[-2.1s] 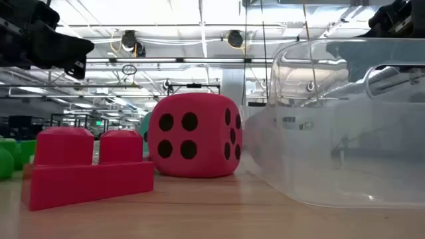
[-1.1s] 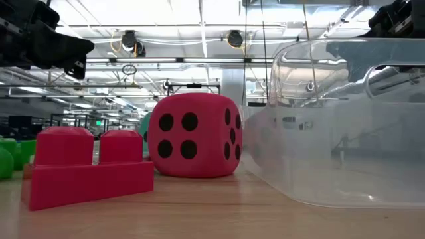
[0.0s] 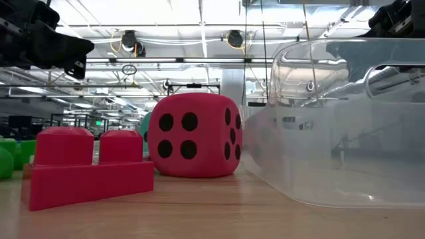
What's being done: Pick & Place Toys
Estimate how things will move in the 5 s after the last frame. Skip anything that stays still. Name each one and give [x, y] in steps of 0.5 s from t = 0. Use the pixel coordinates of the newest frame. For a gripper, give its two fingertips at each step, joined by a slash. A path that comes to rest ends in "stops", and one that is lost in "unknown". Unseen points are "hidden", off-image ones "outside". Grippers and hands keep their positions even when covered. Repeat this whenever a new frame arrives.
robot's left gripper: [94, 44]/[92, 42] [94, 44]/[92, 42] [94, 44]/[92, 42] [94, 44]/[92, 42] [94, 29]/[92, 27] [99, 22]/[97, 20] [117, 42]/[112, 21] [112, 93]/[103, 80] [115, 140]/[103, 143] [115, 156]/[103, 163] [119, 154]/[113, 158]

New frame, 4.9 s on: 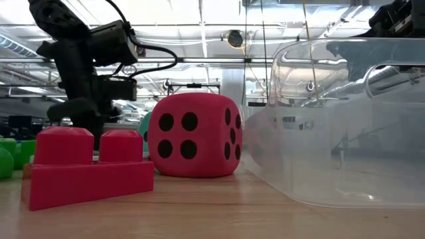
small white box: [112, 149] [126, 126] [167, 74] [198, 80] [216, 84] [222, 82] [224, 81] [224, 78] [224, 57] [230, 65] [253, 96]
robot's left gripper: [117, 155]/[111, 159] [127, 137]/[126, 139] [174, 87]/[174, 86] [199, 92]/[200, 90] [219, 96]/[220, 94] [225, 93]/[226, 92] [225, 94]/[226, 92] [225, 89]/[226, 88] [217, 64]/[219, 62] [214, 69]/[218, 65] [199, 81]/[208, 78]
robot's right gripper: [322, 72]/[322, 72] [322, 72]/[322, 72] [322, 72]/[322, 72] [323, 54]/[323, 54] [313, 34]/[313, 37] [247, 67]/[251, 73] [226, 82]/[228, 87] [228, 80]/[228, 81] [238, 69]/[238, 69] [238, 70]/[239, 71] [254, 104]/[255, 103]

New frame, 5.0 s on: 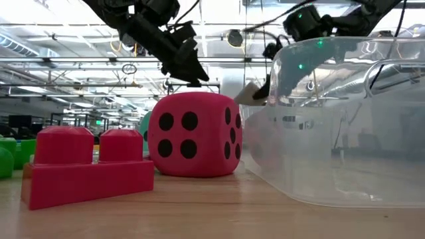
robot's left gripper: [199, 81]/[208, 78] [199, 81]/[207, 78] [199, 83]/[206, 80] [197, 84]/[205, 81] [197, 85]/[205, 82] [197, 85]/[205, 82] [197, 85]/[205, 82] [194, 88]/[200, 85] [148, 114]/[134, 105] [133, 145]/[107, 145] [128, 151]/[118, 156]
robot's right gripper: [254, 104]/[255, 103] [256, 124]/[257, 122] [252, 114]/[256, 111] [256, 110]/[260, 109] [262, 122]/[263, 122] [262, 133]/[263, 133] [261, 132]/[261, 132] [255, 107]/[256, 109] [255, 96]/[256, 99] stops

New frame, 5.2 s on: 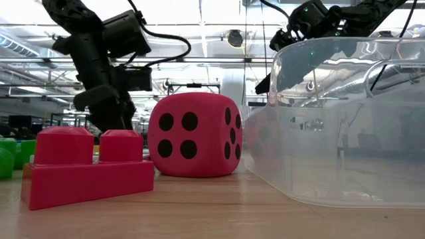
robot's left gripper: [129, 146]/[122, 149] [150, 128]/[139, 132] [155, 136]/[128, 145] [148, 147]/[130, 154] [121, 156]/[124, 158] [134, 140]/[128, 139] [149, 136]/[127, 142] [143, 150]/[123, 157] [139, 159]/[123, 163] [134, 153]/[121, 157] [157, 100]/[150, 112]
robot's right gripper: [253, 94]/[254, 96] [251, 91]/[252, 94] [251, 91]/[252, 94] [251, 91]/[252, 94] [251, 91]/[252, 93] [251, 91]/[252, 93] [251, 91]/[252, 93] [251, 91]/[252, 93] [251, 91]/[252, 93] [251, 91]/[252, 93] [244, 76]/[245, 79]

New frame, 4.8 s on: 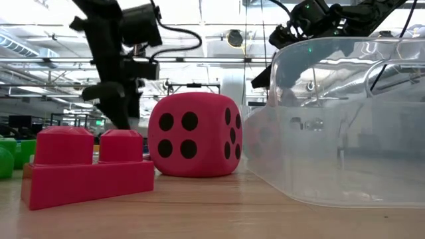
white and pale blue box: [129, 128] [174, 81] [184, 71] [183, 71] [191, 69] [215, 74] hidden hidden hidden hidden hidden
robot's left gripper: [141, 121]/[132, 130] [179, 72]/[178, 88] [186, 63]/[185, 80] [186, 63]/[186, 80] [187, 62]/[190, 76] [188, 68]/[187, 63] [190, 68]/[192, 62] [190, 68]/[192, 62] [189, 69]/[191, 63] [189, 69]/[191, 63] [187, 72]/[192, 61]
robot's right gripper: [249, 87]/[250, 90] [231, 77]/[234, 84] [203, 68]/[207, 80] [189, 73]/[192, 83] [195, 74]/[195, 76] [234, 88]/[235, 88] [258, 122]/[258, 121] [262, 126]/[262, 123] [260, 127]/[260, 123] [253, 124]/[252, 120] [242, 74]/[243, 75]

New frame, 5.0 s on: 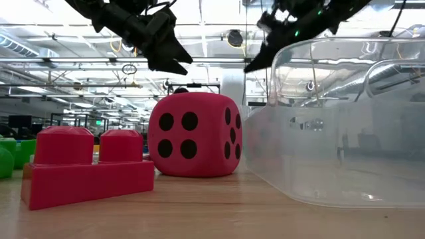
robot's left gripper: [187, 72]/[192, 61] [148, 87]/[117, 59] [118, 127]/[85, 114] [116, 130]/[115, 130] [100, 171]/[98, 171] [123, 130]/[121, 130] [128, 142]/[115, 141] [120, 144]/[104, 144] [119, 159]/[99, 165] [110, 138]/[93, 134] [109, 150]/[68, 157]
robot's right gripper: [242, 74]/[243, 75] [246, 73]/[245, 74] [242, 66]/[242, 67] [241, 61]/[241, 64] [241, 52]/[240, 55] stops

